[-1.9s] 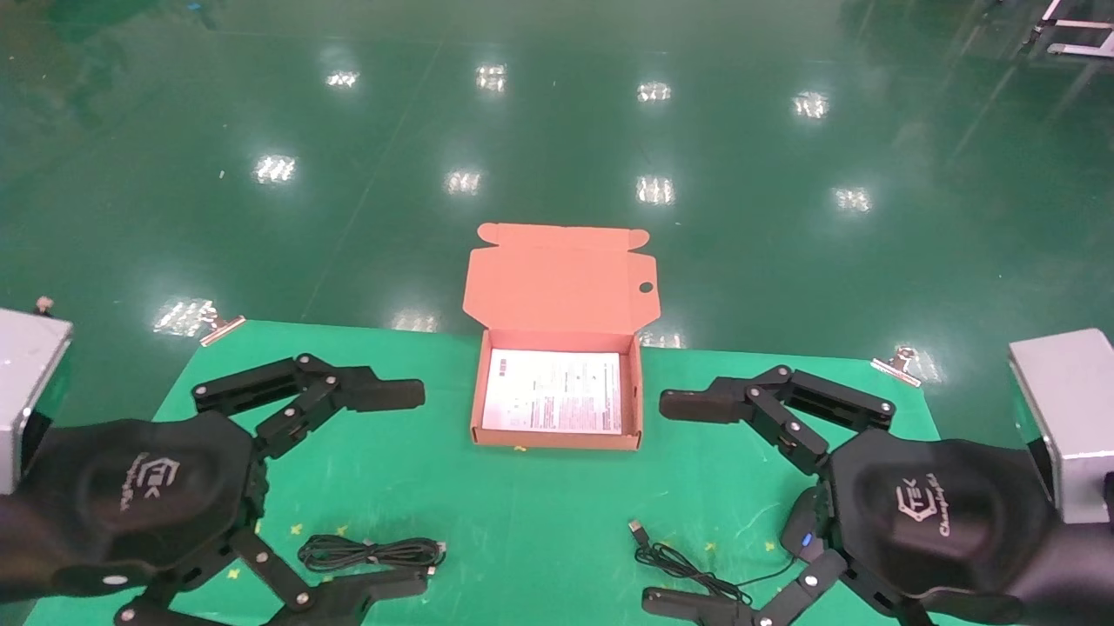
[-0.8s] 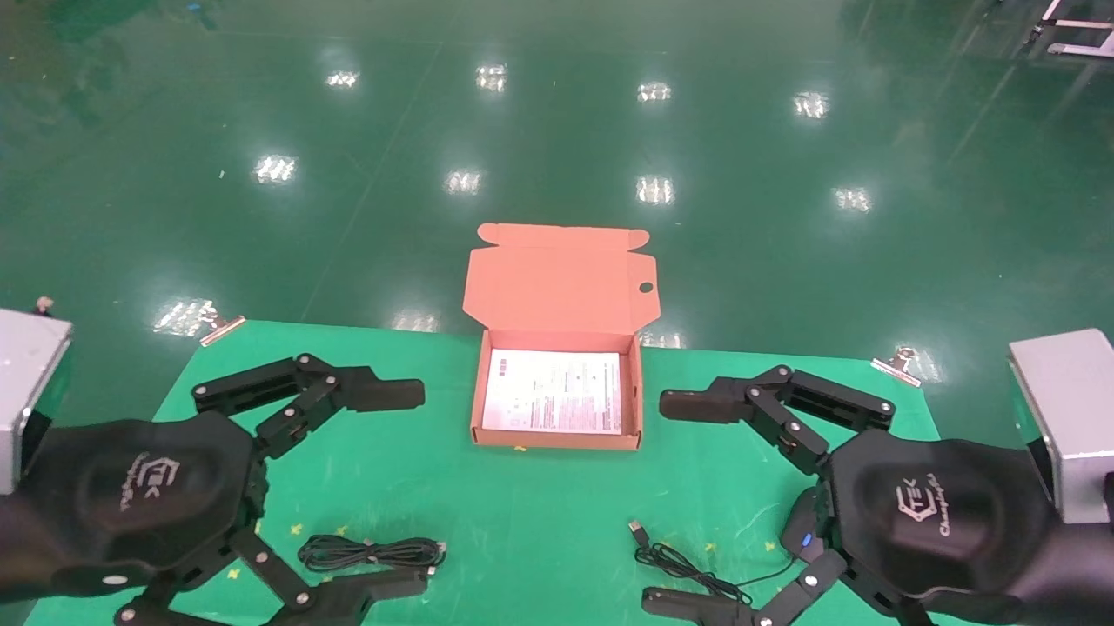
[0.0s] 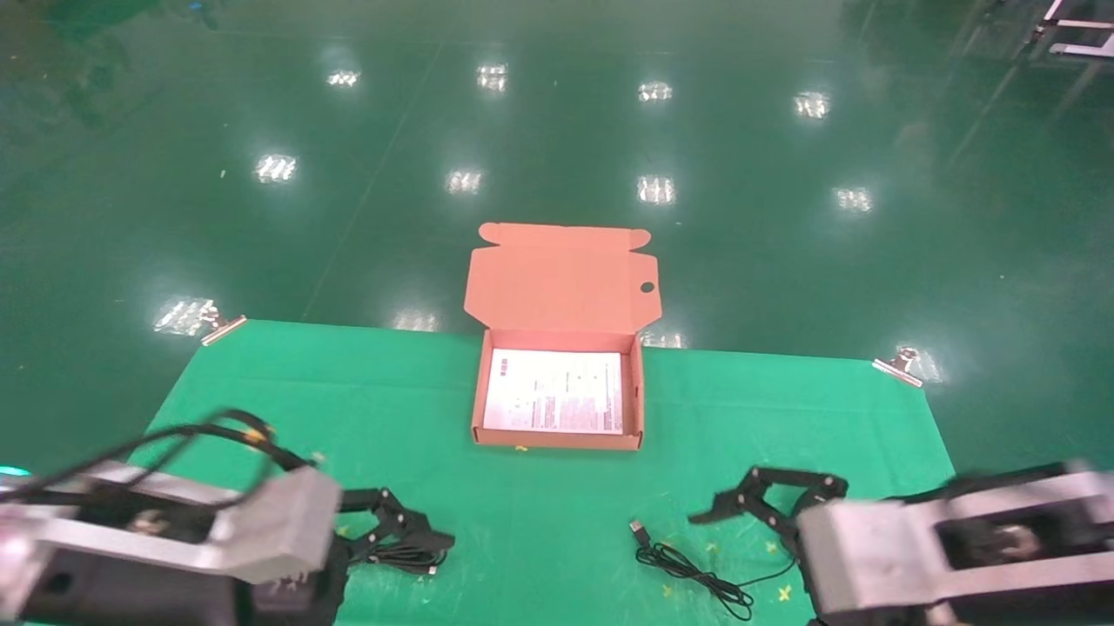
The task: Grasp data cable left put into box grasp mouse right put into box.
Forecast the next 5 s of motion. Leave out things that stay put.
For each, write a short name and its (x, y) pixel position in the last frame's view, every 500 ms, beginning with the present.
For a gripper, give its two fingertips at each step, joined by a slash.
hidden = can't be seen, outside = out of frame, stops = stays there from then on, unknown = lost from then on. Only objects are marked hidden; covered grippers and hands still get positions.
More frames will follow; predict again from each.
black bundled data cable: (371, 555) (371, 555) (371, 555) (371, 555) (371, 555) (371, 555) (371, 555) (372, 498) (374, 442) (376, 386) (391, 209)
black wired mouse: (811, 525) (811, 525) (811, 525) (811, 525) (811, 525) (811, 525) (811, 525) (781, 475) (751, 424) (721, 374) (594, 230)
robot's left gripper: outside/(446, 562) outside/(387, 571) (353, 620)/(367, 541) (375, 600)/(377, 529) (372, 608)/(372, 538) (371, 608)/(371, 541) (373, 602)/(373, 547) (376, 588)/(376, 562) (376, 564)/(376, 554) (376, 399)/(376, 390) (388, 235)/(387, 225)
robot's right gripper: outside/(695, 549) outside/(768, 565) outside/(769, 556) outside/(743, 555) outside/(718, 559) outside/(709, 561) outside/(709, 569) (712, 610)/(709, 586) (720, 551)/(719, 543) (703, 284)/(705, 278) (588, 108)/(590, 100)

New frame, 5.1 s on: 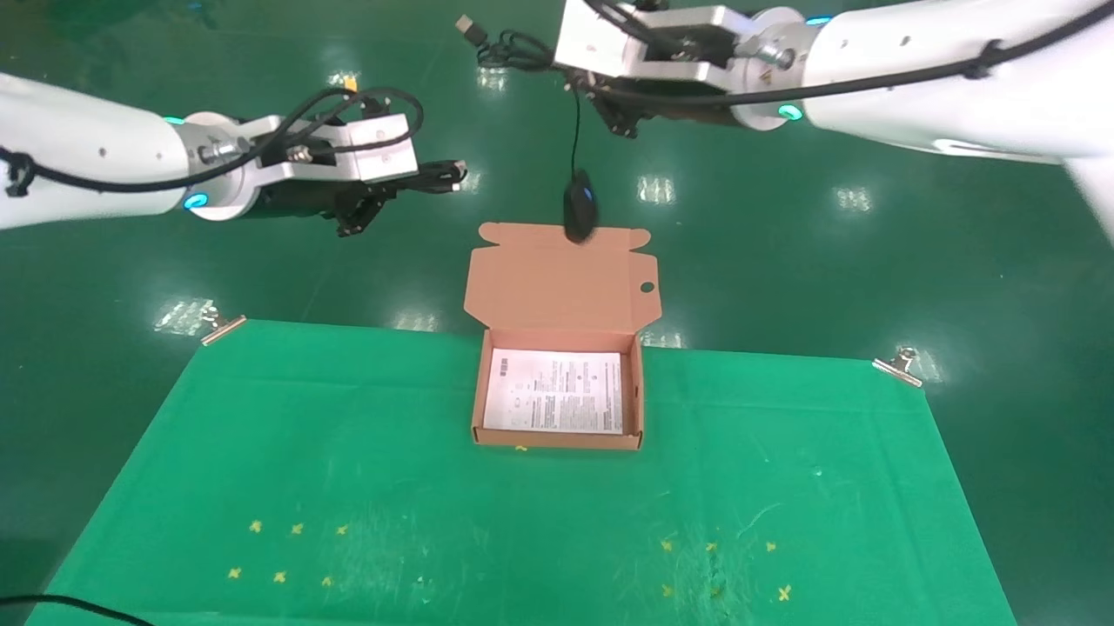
black bundled data cable: (393, 177) (366, 202) (314, 205) (314, 206) (315, 207) (315, 207) (360, 243) (457, 296) (522, 337) (558, 374) (550, 418)
black wired mouse: (580, 207) (538, 247) (527, 296) (519, 357) (533, 393) (522, 391) (540, 389) stops
robot's left gripper: (388, 219)/(386, 210) (353, 215)/(352, 206) (306, 221)/(304, 212) (305, 222)/(303, 213) (305, 222)/(303, 213) (306, 223)/(304, 213) (355, 256)/(353, 247) (455, 309)/(454, 301) (527, 348)/(526, 340) (554, 373)/(554, 365) (553, 371)/(552, 353)
robot's right gripper: (576, 98)/(577, 90) (540, 123)/(542, 116) (516, 198)/(516, 191) (515, 281)/(516, 275) (549, 345)/(550, 340) (554, 366)/(555, 360) (563, 361)/(566, 350) (636, 341)/(646, 307) (716, 351)/(735, 292) (748, 364)/(770, 297) (750, 355)/(772, 287)

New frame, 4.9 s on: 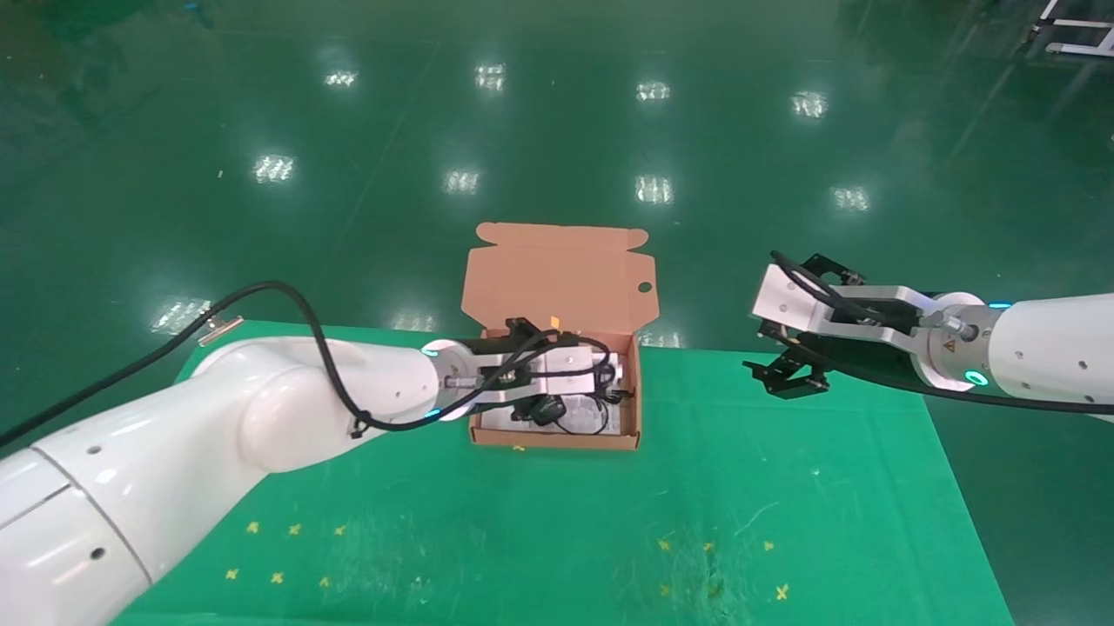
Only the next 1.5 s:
robot's left gripper: (553, 376)/(553, 362) (544, 310)/(538, 275) (530, 336)/(514, 282) (527, 407)/(501, 344)
robot's right gripper: (749, 363)/(771, 295) (756, 299)/(776, 224) (739, 327)/(758, 252) (687, 416)/(709, 343)

